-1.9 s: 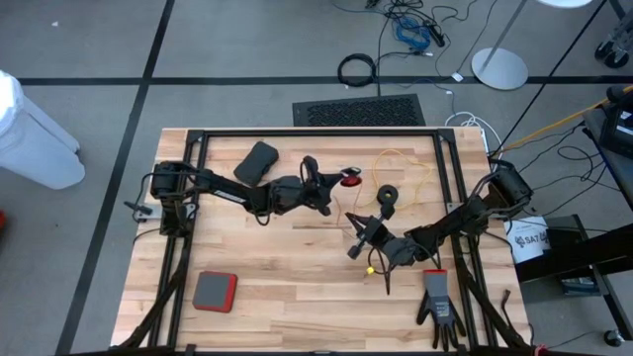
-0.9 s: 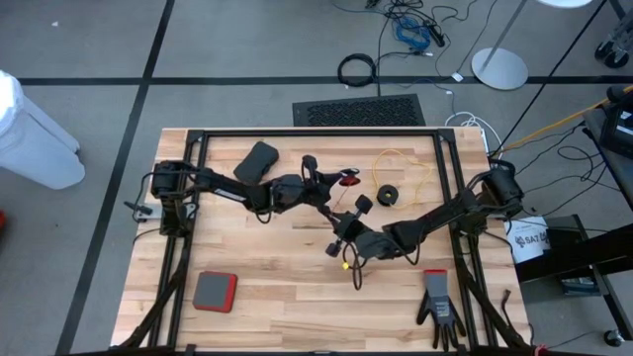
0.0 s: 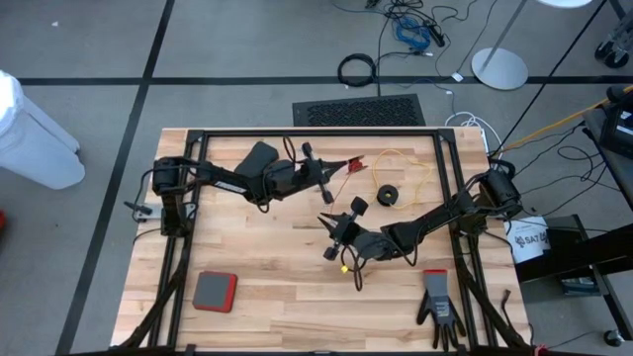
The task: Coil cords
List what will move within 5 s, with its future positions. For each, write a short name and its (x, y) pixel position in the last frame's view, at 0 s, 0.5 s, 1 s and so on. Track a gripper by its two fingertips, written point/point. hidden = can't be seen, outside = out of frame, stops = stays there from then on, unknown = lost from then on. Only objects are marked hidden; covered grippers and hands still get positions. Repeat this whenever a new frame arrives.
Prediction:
spool of red wire: (355, 165) (359, 169) (359, 172) (356, 178) (354, 180) stops
robot's left gripper: (345, 163)/(345, 163) (348, 166)/(348, 166) (349, 168)/(349, 168) (348, 174)/(348, 174) stops
robot's right gripper: (319, 216)/(321, 213) (320, 220)/(322, 216) (324, 217)/(326, 214) (330, 212)/(330, 212) (333, 217)/(335, 214) (337, 227)/(342, 219) (334, 227)/(340, 220) (334, 209)/(340, 202) (327, 200)/(332, 193) (323, 196)/(328, 189) (323, 194)/(323, 194)

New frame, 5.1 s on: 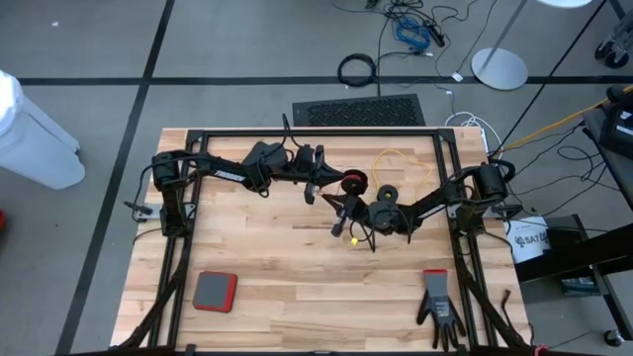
spool of red wire: (354, 183) (355, 186) (339, 179) (330, 186) (329, 194) (332, 189) (338, 183) (344, 178) (347, 178) (348, 185) (350, 193)
robot's left gripper: (346, 177)/(346, 177) (345, 179)/(345, 179) (333, 172)/(333, 172) (324, 174)/(324, 174) (320, 188)/(320, 188) (325, 182)/(325, 182) (330, 174)/(330, 174) (335, 169)/(335, 169) (340, 167)/(340, 167) (334, 172)/(334, 172) (329, 173)/(330, 179)
robot's right gripper: (323, 194)/(324, 194) (327, 194)/(327, 194) (335, 202)/(335, 202) (336, 205)/(336, 205) (342, 202)/(342, 202) (340, 205)/(340, 205) (337, 199)/(337, 199) (332, 187)/(332, 187) (335, 184)/(335, 184) (334, 191)/(336, 189) (342, 217)/(350, 206)

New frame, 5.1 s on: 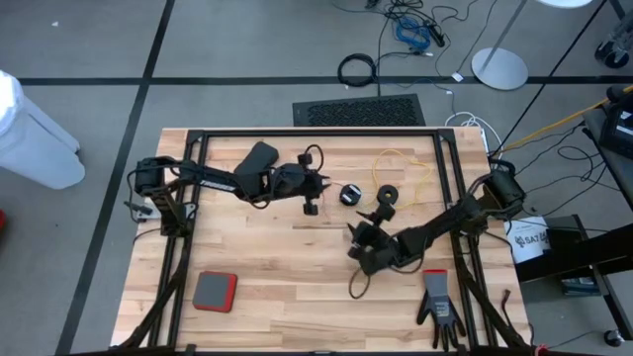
robot's left gripper: (330, 178)/(331, 184) (342, 195)/(340, 200) (355, 200)/(354, 206) (354, 199)/(352, 205) (352, 199)/(350, 205) (354, 195)/(352, 201) (356, 196)/(356, 196) (355, 194)/(355, 194) (355, 197)/(355, 197) (355, 197)/(355, 199) (352, 190)/(350, 198)
robot's right gripper: (347, 221)/(355, 211) (361, 221)/(368, 214) (361, 220)/(368, 213) (361, 220)/(367, 213) (360, 219)/(367, 212) (360, 219)/(367, 212) (360, 219)/(367, 212) (361, 216)/(368, 209) (369, 202)/(375, 195) (361, 202)/(366, 195) (360, 202)/(365, 195)

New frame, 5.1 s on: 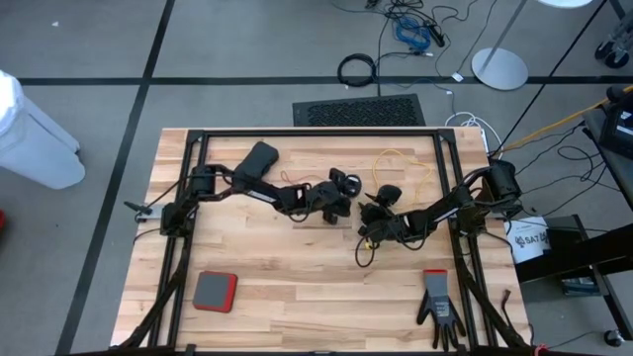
spool of red wire: (351, 186) (352, 185) (352, 184) (354, 183) (360, 182) (366, 185) (369, 190) (369, 196) (361, 204) (353, 213) (347, 217)
robot's left gripper: (352, 188)/(350, 196) (351, 185)/(349, 192) (351, 188)/(351, 188) (354, 184)/(354, 184) (361, 174)/(361, 174) (364, 178)/(364, 178) (368, 184)/(368, 184) (369, 190)/(369, 190) (370, 200)/(370, 200) (360, 208)/(360, 208) (346, 212)/(346, 212)
robot's right gripper: (360, 202)/(365, 195) (359, 202)/(364, 195) (358, 202)/(364, 194) (358, 204)/(364, 196) (364, 206)/(369, 200) (361, 209)/(366, 205) (350, 211)/(354, 205) (348, 209)/(352, 204) (350, 207)/(350, 206) (358, 200)/(358, 200) (356, 203)/(356, 203)

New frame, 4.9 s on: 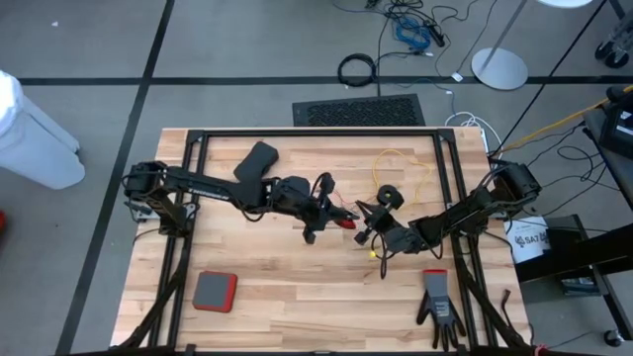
spool of red wire: (346, 221) (349, 204) (353, 187) (357, 177) (363, 174) (359, 179) (343, 189) (328, 195) (316, 195) (315, 191) (322, 186)
robot's left gripper: (347, 215)/(347, 215) (342, 202)/(342, 202) (352, 187)/(352, 187) (356, 174)/(356, 174) (360, 168)/(360, 168) (358, 171)/(358, 171) (341, 181)/(341, 181) (326, 186)/(326, 186) (314, 193)/(314, 193) (316, 179)/(316, 179) (326, 179)/(326, 179)
robot's right gripper: (358, 201)/(358, 201) (353, 205)/(353, 205) (350, 201)/(350, 201) (350, 194)/(350, 193) (347, 185)/(347, 184) (348, 186)/(348, 185) (349, 189)/(349, 189) (350, 193)/(350, 193) (350, 192)/(350, 192) (339, 199)/(339, 199) (340, 200)/(340, 200)

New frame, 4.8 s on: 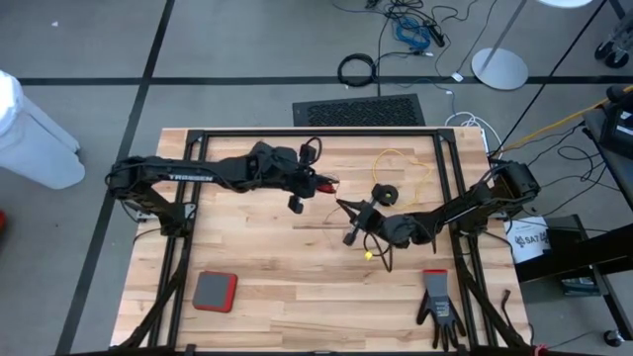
spool of red wire: (325, 186) (316, 185) (316, 184) (316, 182) (320, 188) (324, 195) (325, 197) (324, 199) (322, 200) (313, 198) (312, 189)
robot's left gripper: (328, 180)/(328, 180) (319, 178)/(319, 179) (314, 173)/(314, 173) (318, 177)/(318, 177) (323, 182)/(323, 182) (326, 188)/(326, 188) (327, 190)/(327, 190) (326, 191)/(326, 191) (325, 192)/(325, 192) (314, 192)/(314, 192) (311, 185)/(311, 185)
robot's right gripper: (337, 200)/(337, 200) (341, 203)/(341, 203) (340, 207)/(340, 207) (341, 206)/(342, 206) (328, 204)/(331, 196) (323, 203)/(326, 195) (315, 202)/(318, 194) (316, 200)/(317, 196) (317, 201)/(317, 200) stops

